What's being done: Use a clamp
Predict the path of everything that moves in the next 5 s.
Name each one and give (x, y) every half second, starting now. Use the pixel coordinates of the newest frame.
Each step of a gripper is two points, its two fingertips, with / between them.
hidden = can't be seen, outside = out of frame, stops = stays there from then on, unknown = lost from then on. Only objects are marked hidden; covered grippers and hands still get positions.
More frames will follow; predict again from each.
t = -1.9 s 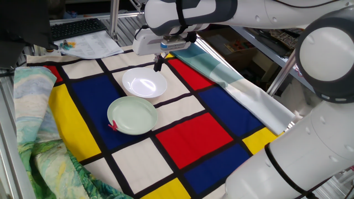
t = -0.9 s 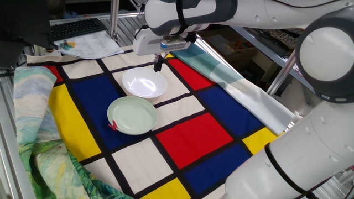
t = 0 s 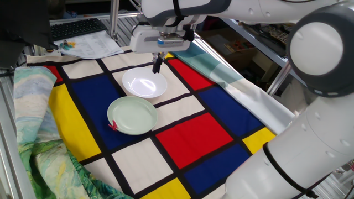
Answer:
gripper: (157, 72)/(157, 72) (149, 74)/(149, 74) (142, 78)/(142, 78) (141, 83)/(141, 83) (140, 82)/(140, 82) (141, 83)/(141, 83) (141, 83)/(141, 83) (136, 85)/(136, 85) (127, 94)/(127, 94) (121, 103)/(121, 103) (113, 110)/(113, 110)

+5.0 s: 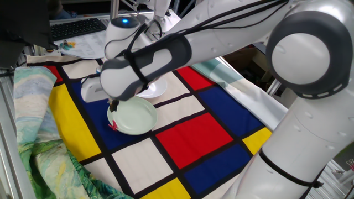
gripper: (114, 109)/(114, 109) (111, 113)/(111, 113) (111, 116)/(111, 116) (113, 115)/(113, 115) (113, 115)/(113, 115) (112, 116)/(112, 116) (107, 119)/(107, 119) (107, 121)/(107, 121) (108, 124)/(108, 124) stops

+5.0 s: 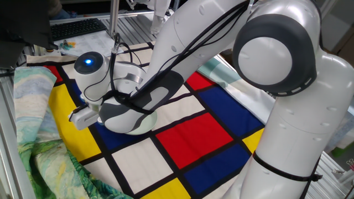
gripper: (110, 122)/(110, 122) (110, 121)/(110, 121) (110, 122)/(110, 122) (110, 121)/(110, 121) (110, 121)/(110, 121) (110, 121)/(110, 121) (120, 115)/(100, 128) (118, 117)/(99, 130) stops

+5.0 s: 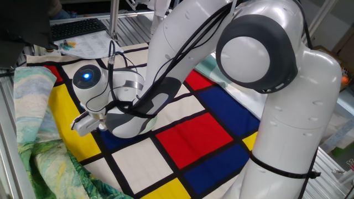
red clothespin: hidden hidden hidden hidden hidden hidden hidden hidden (110, 113) (116, 107) (123, 100)
gripper: (120, 117)/(101, 131) (120, 118)/(101, 131) (119, 118)/(101, 131) (119, 118)/(101, 131) (119, 118)/(101, 131) (111, 124)/(110, 124) (111, 122)/(110, 123) (111, 121)/(110, 121) (109, 112)/(108, 112) (113, 103)/(112, 103) (117, 98)/(116, 98)

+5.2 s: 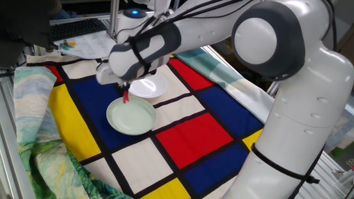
red clothespin: (126, 97) (130, 93) (136, 89) (137, 88) (137, 88) (141, 86) (149, 84) (157, 82) (165, 80) (174, 75) (177, 71)
gripper: (125, 93)/(123, 93) (133, 90)/(132, 90) (136, 85)/(135, 85) (136, 85)/(135, 85) (136, 85)/(135, 85) (140, 84)/(138, 84) (144, 82)/(143, 82) (154, 80)/(153, 80) (165, 77)/(164, 77) (173, 72)/(172, 72) (176, 68)/(175, 68)

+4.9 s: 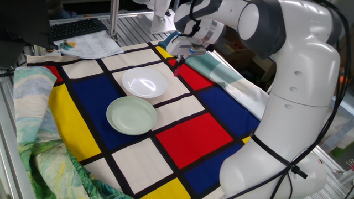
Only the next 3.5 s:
red clothespin: (177, 71) (175, 71) (175, 72) (174, 73) (172, 75) (171, 76) stops
gripper: (176, 68)/(176, 68) (174, 68)/(173, 68) (174, 69)/(173, 69) (174, 70)/(173, 70) (172, 72)/(171, 72) (170, 74)/(170, 74) stops

